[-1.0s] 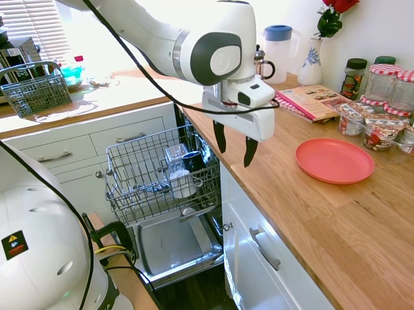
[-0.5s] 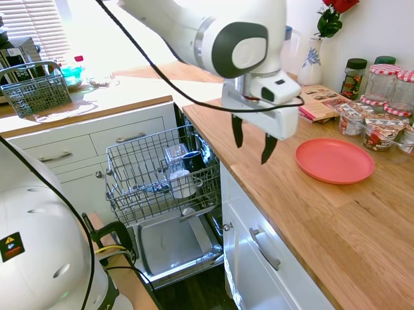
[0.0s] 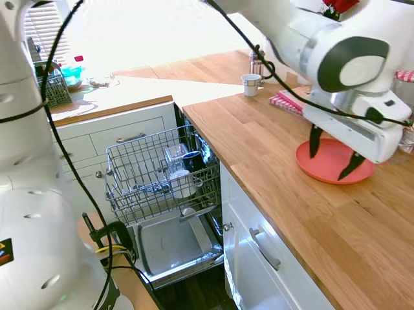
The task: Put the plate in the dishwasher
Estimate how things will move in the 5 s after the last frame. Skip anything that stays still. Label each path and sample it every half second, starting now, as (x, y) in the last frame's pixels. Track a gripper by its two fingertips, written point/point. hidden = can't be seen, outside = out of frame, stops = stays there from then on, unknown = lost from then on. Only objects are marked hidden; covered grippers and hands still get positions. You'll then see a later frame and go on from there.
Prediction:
red plate: (334, 161) (334, 161) (334, 161) (334, 161) (332, 158) (327, 153) (320, 145) (261, 91) (146, 117) (119, 157) (120, 172)
robot gripper: (311, 158)/(338, 180) (338, 166)/(364, 192) (337, 161)/(360, 187) (339, 162)/(358, 184) (345, 168)/(355, 181) (345, 167)/(349, 175) (343, 153)/(346, 159) (286, 78)/(288, 81) (158, 97)/(161, 97) (120, 140)/(122, 139) (114, 157)/(117, 155)

